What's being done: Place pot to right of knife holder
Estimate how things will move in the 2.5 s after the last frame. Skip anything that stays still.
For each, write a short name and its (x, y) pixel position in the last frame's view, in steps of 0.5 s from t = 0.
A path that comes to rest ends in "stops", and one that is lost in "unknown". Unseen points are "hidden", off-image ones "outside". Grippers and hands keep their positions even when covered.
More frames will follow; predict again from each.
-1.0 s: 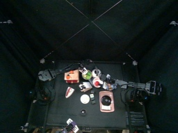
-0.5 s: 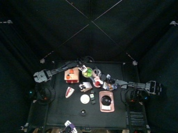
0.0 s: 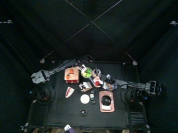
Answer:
small pot with green vegetables: (87, 74) (85, 85) (74, 99) (68, 104) (71, 104) (73, 104)
robot's left gripper: (84, 68) (83, 78) (73, 91) (68, 97) (71, 98) (72, 98)

